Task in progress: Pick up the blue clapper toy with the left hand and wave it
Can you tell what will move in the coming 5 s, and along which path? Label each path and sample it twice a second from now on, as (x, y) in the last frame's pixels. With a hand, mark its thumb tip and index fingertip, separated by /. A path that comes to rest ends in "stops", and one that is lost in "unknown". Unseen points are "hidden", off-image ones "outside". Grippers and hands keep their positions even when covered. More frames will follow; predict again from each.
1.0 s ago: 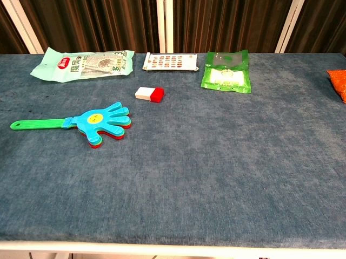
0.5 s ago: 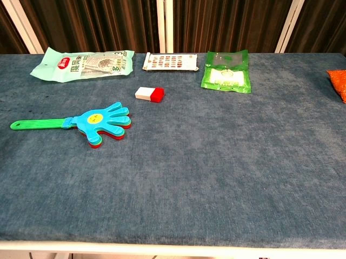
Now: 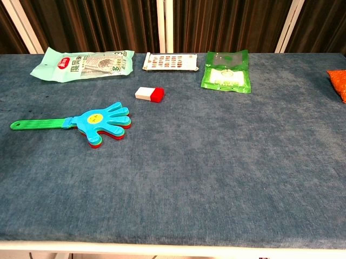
blue hand-shaped clapper toy: (81, 123) (81, 123) (81, 123) (81, 123) (82, 122) (86, 111) (81, 109) (66, 72) (35, 33) hidden (32, 33)
left robot hand: outside (49, 131)/(63, 84) (62, 130)/(74, 102) (66, 130)/(74, 114) (69, 129)/(73, 116) (67, 114)/(71, 103) (58, 115)/(58, 102) (64, 99)/(54, 82) (50, 73)/(35, 60) (11, 57)/(10, 39) (24, 59)/(23, 51)

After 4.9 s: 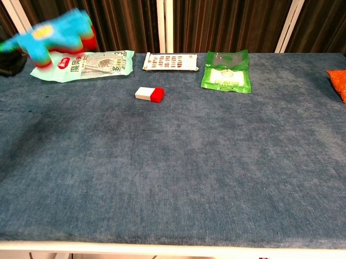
blue hand-shaped clapper toy: (39, 39) (3, 8) hidden hidden (37, 46) (6, 9) (9, 8) (80, 107) (100, 103) (95, 157) (95, 157)
left robot hand: (24, 64)/(25, 55) (23, 39)/(16, 32) (18, 50)/(15, 33) (24, 68)/(22, 48) (37, 65)/(31, 54) (29, 39)/(20, 20) (41, 36)/(31, 30) (56, 102)/(57, 89) (84, 110)/(79, 96) (71, 115)/(81, 61) outside

